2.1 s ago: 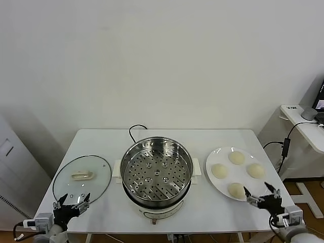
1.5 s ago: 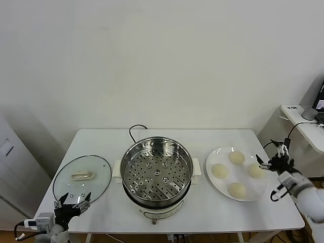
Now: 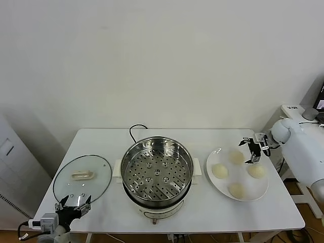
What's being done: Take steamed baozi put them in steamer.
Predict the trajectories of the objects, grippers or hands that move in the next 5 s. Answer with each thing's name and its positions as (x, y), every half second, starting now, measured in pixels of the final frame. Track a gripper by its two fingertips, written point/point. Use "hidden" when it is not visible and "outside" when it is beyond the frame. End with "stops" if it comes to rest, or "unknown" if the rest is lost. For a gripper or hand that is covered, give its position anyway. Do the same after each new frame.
white steamed baozi: (236, 157) (236, 157) (236, 157) (226, 144) (210, 121) (171, 125) (158, 140) (155, 153) (156, 154) stops
robot's left gripper: (69, 196)/(91, 195) (70, 196)/(91, 196) (70, 197)/(91, 197) (69, 198)/(91, 198) (70, 199)/(91, 199) stops
robot's right gripper: (239, 147)/(243, 163) (237, 149)/(240, 163) (236, 154)/(238, 162) (231, 139)/(233, 147) (196, 114)/(201, 122) (160, 127)/(170, 131) (151, 143)/(162, 144) (150, 154)/(160, 155) (150, 156)/(163, 157) (153, 144)/(172, 148) (187, 125)/(204, 137)

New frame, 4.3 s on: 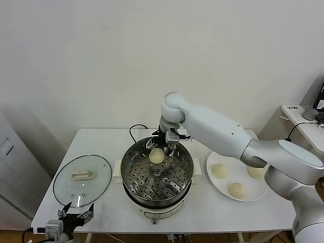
white steamed baozi: (220, 171) (220, 171) (220, 171) (220, 171) (220, 171) (220, 171) (219, 171) (215, 151) (196, 133) (163, 143) (149, 158)
robot's right gripper: (148, 153)/(167, 155) (171, 129)/(190, 137) (205, 127)/(217, 142) (214, 144)/(222, 159) (216, 156)/(223, 171) (218, 163)/(223, 176) (217, 166)/(221, 175) (215, 146)/(219, 155) (190, 128)/(193, 138) (161, 141)/(163, 152) (150, 154)/(150, 165)

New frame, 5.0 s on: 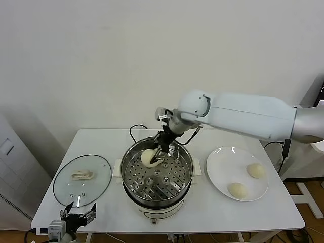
white steamed baozi: (149, 158) (142, 166) (140, 171) stops
white steamed baozi: (237, 190) (237, 190) (237, 190) (237, 190) (237, 190) (237, 190) (237, 190) (237, 190) (236, 185) (233, 173) (230, 160)
robot's right gripper: (150, 154)/(150, 165) (143, 161)/(143, 172) (141, 163)/(140, 177) (150, 148)/(151, 167) (193, 134)/(198, 153) (228, 150)/(236, 168) (234, 167)/(243, 185) (233, 177)/(242, 194) (236, 183)/(242, 196) (236, 186)/(241, 195) (226, 153)/(230, 161)

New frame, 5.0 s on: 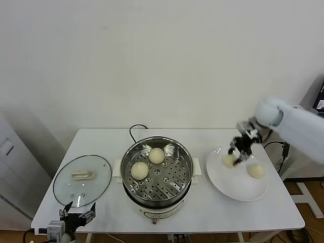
white steamed baozi: (230, 160) (190, 132) (166, 159) (156, 181) (158, 189) stops
robot's right gripper: (226, 153)/(230, 161) (183, 128)/(191, 136) (152, 156)/(163, 160) (149, 182)/(161, 182) (152, 190)/(164, 189) (148, 183)/(169, 182) (173, 132)/(193, 142) (225, 125)/(239, 140) (245, 143)/(256, 158) (249, 154)/(258, 169) (253, 160)/(261, 176)

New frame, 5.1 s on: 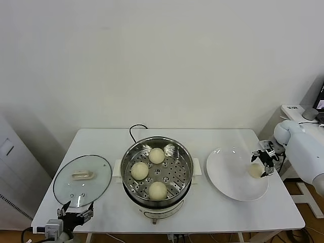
white steamed baozi: (256, 171) (256, 171) (239, 163) (216, 152) (193, 142) (178, 152) (176, 165) (176, 171) stops
robot's right gripper: (253, 162)/(261, 176) (255, 167)/(258, 174) (251, 153)/(254, 160) (222, 133)/(224, 141) (191, 135)/(192, 144) (178, 148)/(178, 157) (176, 160)/(176, 170) (176, 163)/(175, 178) (175, 148)/(173, 166) (186, 118)/(178, 133) (212, 106)/(198, 115)

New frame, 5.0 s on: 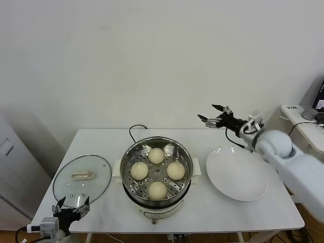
glass lid with cream handle: (82, 181) (82, 181) (82, 181) (82, 181) (82, 181) (82, 181) (81, 180) (75, 172) (73, 159) (88, 154) (108, 158)
robot's left gripper: (67, 197)/(89, 197) (58, 192)/(81, 195) (59, 182)/(76, 192) (71, 170)/(79, 182) (76, 166)/(81, 178) (77, 161)/(81, 172) (80, 162)/(83, 169) (76, 159)/(76, 159) (67, 142)/(68, 143) (86, 133)/(86, 134) (109, 139)/(110, 140)
robot's right gripper: (212, 106)/(198, 115) (231, 126)/(214, 131) (247, 150)/(229, 151) (247, 158)/(229, 158) (244, 158)/(226, 160) (246, 160)/(227, 162) (246, 161)/(228, 163) (246, 161)/(228, 162) (248, 160)/(229, 161) stops

